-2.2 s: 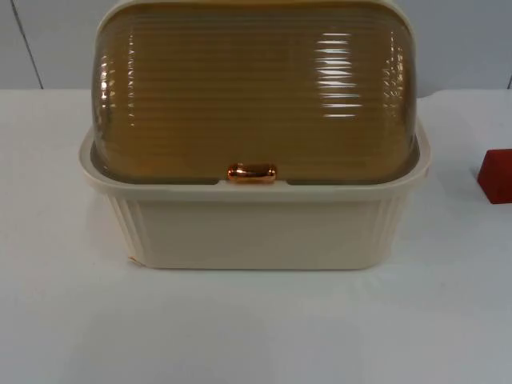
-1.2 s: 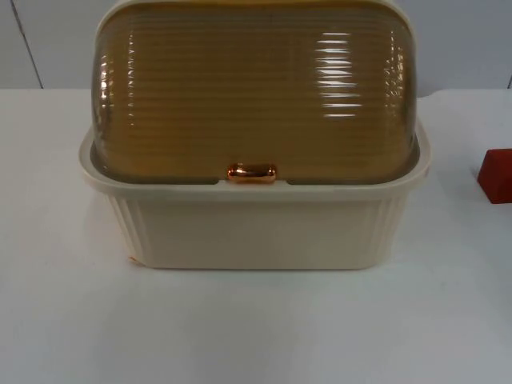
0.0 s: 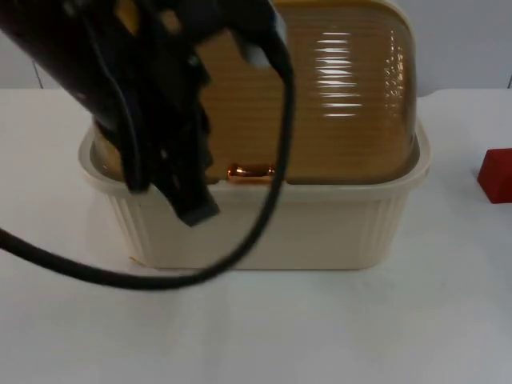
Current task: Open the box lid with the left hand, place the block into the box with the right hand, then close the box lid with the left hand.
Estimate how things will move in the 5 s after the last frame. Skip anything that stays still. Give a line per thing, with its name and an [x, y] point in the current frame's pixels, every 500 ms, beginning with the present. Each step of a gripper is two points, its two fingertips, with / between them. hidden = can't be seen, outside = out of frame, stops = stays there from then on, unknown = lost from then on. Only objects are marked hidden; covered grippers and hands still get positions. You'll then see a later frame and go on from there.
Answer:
amber translucent box lid: [254, 94] [254, 94] [254, 89] [254, 71] [254, 46] [254, 37] stops
left gripper: [204, 166]/[190, 116] [254, 184]/[245, 157] [256, 173]/[248, 154] [254, 136]/[246, 117] [254, 75]/[246, 56] [253, 24]/[245, 5] [232, 36]/[216, 0] outside outside outside outside

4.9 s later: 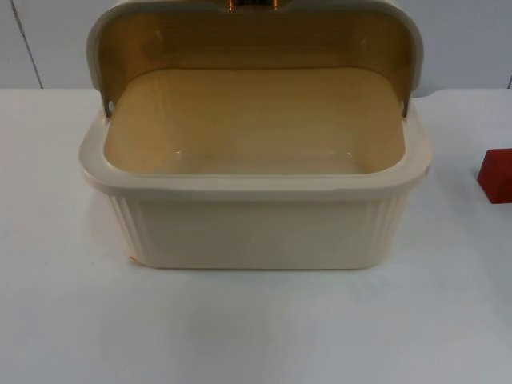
red block: [502, 176] [502, 176] [502, 176] [506, 161] [510, 139] hidden hidden [441, 113] [301, 133] hidden hidden
right gripper: outside outside [486, 149]/[510, 150] [485, 155]/[510, 157] [505, 132]/[510, 134] outside outside [419, 99]/[460, 100] [274, 132]/[330, 125] [248, 105]/[335, 93] [285, 81]/[390, 50]

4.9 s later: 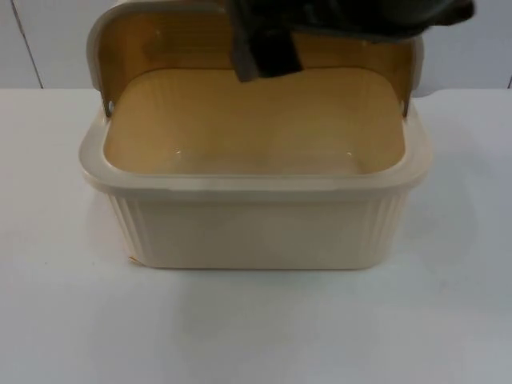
left gripper: outside outside outside outside outside outside outside outside outside [264, 26]/[246, 16] [265, 54]/[248, 45]
right gripper: [264, 56]/[360, 32] [368, 180]/[510, 120] [485, 140]/[510, 104] outside outside outside outside outside outside outside outside

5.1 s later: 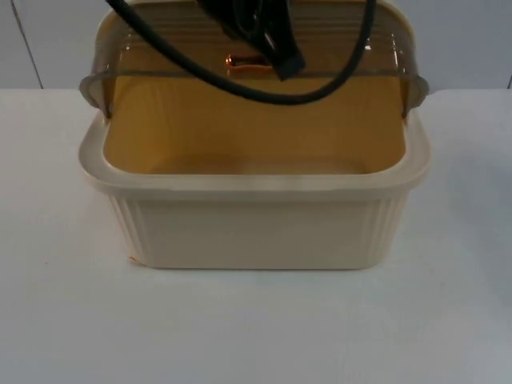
amber translucent box lid: [254, 46] [254, 87] [254, 91] stops
left gripper: [266, 59]/[248, 50] [263, 158]/[243, 150] [261, 158]/[242, 150] outside outside outside outside outside outside outside outside

